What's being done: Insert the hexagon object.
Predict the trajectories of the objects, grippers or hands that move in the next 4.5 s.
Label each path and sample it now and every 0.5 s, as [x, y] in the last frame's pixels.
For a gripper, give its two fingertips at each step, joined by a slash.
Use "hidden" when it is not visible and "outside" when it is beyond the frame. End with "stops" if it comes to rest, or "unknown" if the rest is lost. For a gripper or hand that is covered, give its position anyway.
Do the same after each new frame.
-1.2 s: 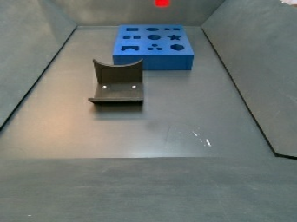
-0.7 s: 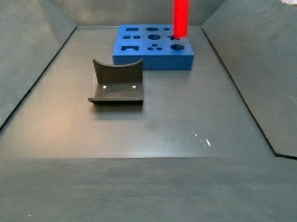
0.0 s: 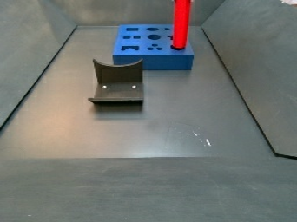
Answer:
red hexagonal peg: [181, 21] [182, 22] [181, 23] [179, 23] [179, 23] [179, 23] [178, 24] [177, 26] [179, 29] [180, 33]
robot gripper: [173, 0]/[192, 2] [172, 3]/[191, 5] [171, 4]/[190, 7] [170, 4]/[188, 7] [169, 4]/[187, 6] [169, 5]/[188, 7] [168, 7]/[187, 9] [167, 11]/[186, 13] [170, 16]/[188, 18] [171, 22]/[189, 24]

